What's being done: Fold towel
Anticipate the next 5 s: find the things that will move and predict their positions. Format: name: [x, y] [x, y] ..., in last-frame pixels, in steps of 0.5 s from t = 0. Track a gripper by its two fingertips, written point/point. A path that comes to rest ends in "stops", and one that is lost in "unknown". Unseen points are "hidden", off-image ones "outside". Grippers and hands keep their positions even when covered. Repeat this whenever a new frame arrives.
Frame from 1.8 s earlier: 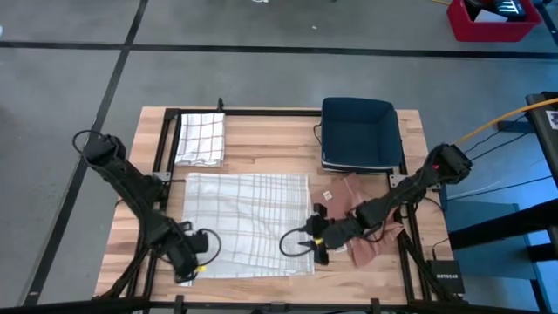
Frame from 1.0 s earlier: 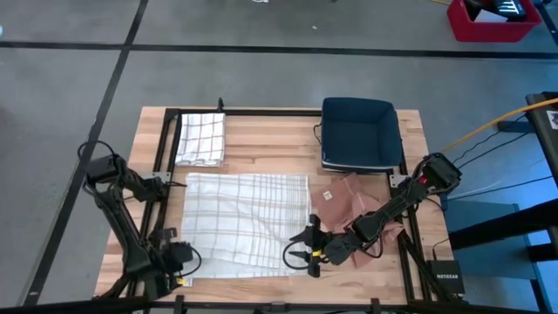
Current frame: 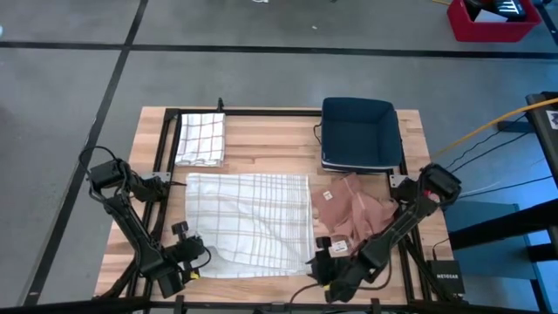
robot's left gripper: [202, 245]/[202, 245] [202, 245]/[203, 245] [203, 245]/[203, 245] [192, 221]/[192, 221] [195, 170]/[196, 170] [182, 129]/[182, 129] [202, 173]/[202, 173] [193, 216]/[193, 216] [187, 242]/[187, 242] [183, 267]/[183, 268] [170, 269]/[171, 276]
robot's right gripper: [308, 275]/[307, 264] [304, 276]/[303, 267] [305, 263]/[305, 261] [310, 221]/[310, 221] [320, 147]/[321, 147] [319, 109]/[319, 109] [317, 163]/[317, 163] [320, 211]/[320, 210] [316, 245]/[316, 244] [315, 264]/[315, 262] [321, 280]/[321, 269]

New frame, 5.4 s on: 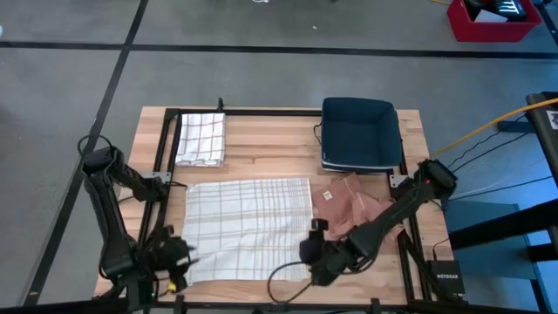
robot's left gripper: [196, 250]/[199, 260] [194, 201]/[201, 206] [191, 186]/[198, 189] [196, 191]/[202, 195] [210, 247]/[212, 255] [202, 255]/[205, 263] [202, 232]/[206, 239] [203, 210]/[207, 214] [204, 206]/[208, 209] stops
robot's right gripper: [301, 258]/[302, 242] [287, 264]/[286, 250] [304, 272]/[302, 258] [299, 268]/[297, 254] [276, 226]/[279, 213] [272, 227]/[274, 214] [238, 276]/[236, 261] [214, 282]/[213, 268] [222, 292]/[220, 278] [207, 282]/[207, 267] [205, 271]/[206, 257]

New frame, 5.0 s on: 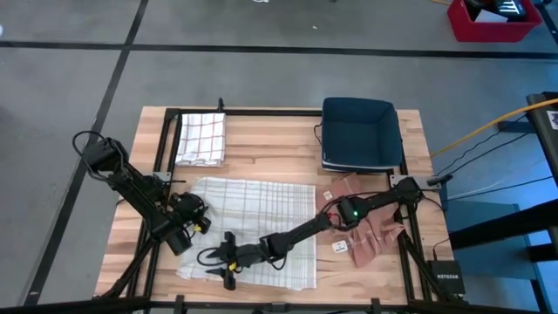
robot's left gripper: [203, 204]/[207, 208] [204, 205]/[207, 208] [203, 209]/[206, 213] [211, 214]/[213, 219] [226, 215]/[228, 227] [202, 225]/[201, 239] stops
robot's right gripper: [205, 271]/[206, 257] [217, 289]/[215, 275] [211, 272]/[209, 256] [263, 235]/[261, 220] [285, 225]/[287, 212] [291, 225]/[293, 212] [291, 225]/[293, 212] [297, 228]/[299, 214] [302, 240]/[302, 228] [307, 238]/[308, 225] [309, 240]/[310, 227]

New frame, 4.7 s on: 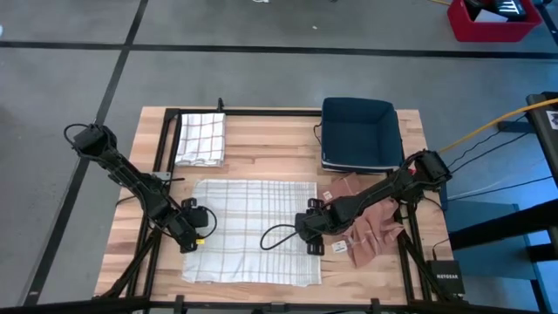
white plaid towel: [253, 232] [252, 232] [251, 233] [251, 233] [250, 234] [250, 234] [252, 234] [253, 232] [253, 229] [251, 242] [253, 267]
robot's left gripper: [202, 224]/[202, 237] [200, 221]/[200, 234] [198, 222]/[198, 235] [200, 221]/[200, 234] [201, 224]/[200, 238] [199, 227]/[199, 241] [198, 227]/[197, 239] [196, 232]/[196, 233] [195, 228]/[195, 228] [194, 234]/[194, 234] [190, 261]/[190, 261]
robot's right gripper: [306, 239]/[306, 226] [308, 240]/[309, 227] [304, 242]/[306, 229] [304, 240]/[306, 227] [306, 239]/[307, 227] [306, 239]/[307, 226] [308, 239]/[309, 226] [310, 231]/[310, 230] [312, 225]/[312, 225] [319, 232]/[319, 232] [320, 263]/[320, 262]

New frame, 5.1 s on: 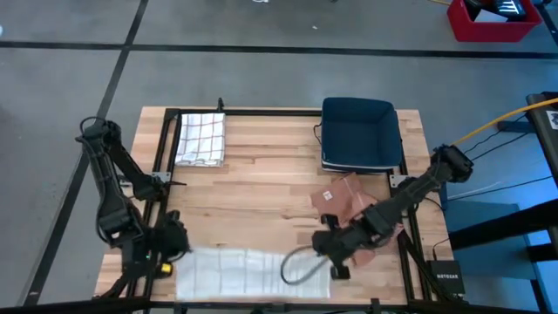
white plaid towel: [254, 273] [252, 246] [251, 230] [250, 227] [250, 227] [250, 227] [250, 227] [250, 227] [249, 227] [246, 225] [247, 223]
robot's left gripper: [191, 251]/[191, 251] [194, 215]/[194, 215] [192, 207]/[195, 214] [209, 198]/[214, 209] [230, 205]/[233, 217] [230, 209]/[233, 221] [230, 208]/[234, 220] [230, 208]/[234, 220] [230, 208]/[234, 220] [231, 208]/[234, 220] [239, 214]/[240, 226]
robot's right gripper: [319, 255]/[319, 255] [313, 220]/[313, 220] [309, 224]/[310, 218] [310, 221]/[313, 210] [322, 247]/[327, 237] [325, 238]/[331, 229] [319, 238]/[325, 232] [310, 243]/[319, 239] [301, 239]/[310, 235] [293, 233]/[301, 228] [298, 225]/[299, 225]

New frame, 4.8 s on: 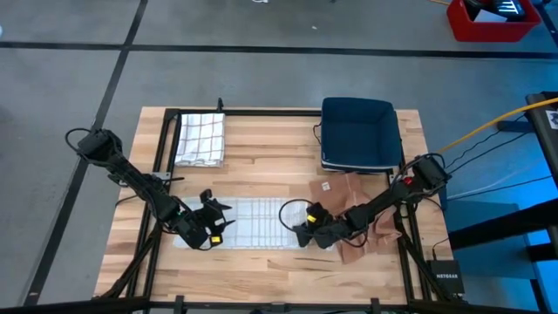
white plaid towel: [243, 223] [253, 222] [266, 222] [261, 223] [254, 224] [248, 225] [243, 225] stops
robot's left gripper: [232, 209]/[235, 221] [250, 215]/[251, 227] [272, 217]/[273, 228] [277, 216]/[278, 228] [232, 224]/[233, 236] [227, 224]/[229, 236] [227, 224]/[229, 236] [226, 227]/[227, 239] [203, 224]/[205, 236] [218, 213]/[221, 225] [227, 214]/[230, 227]
robot's right gripper: [295, 227]/[299, 224] [307, 220]/[307, 219] [312, 215]/[313, 215] [290, 213]/[290, 212] [282, 217]/[283, 217] [253, 220]/[253, 219] [237, 228]/[237, 227] [233, 228]/[236, 223] [232, 227]/[237, 220] [229, 226]/[235, 217] [248, 229]/[252, 217]

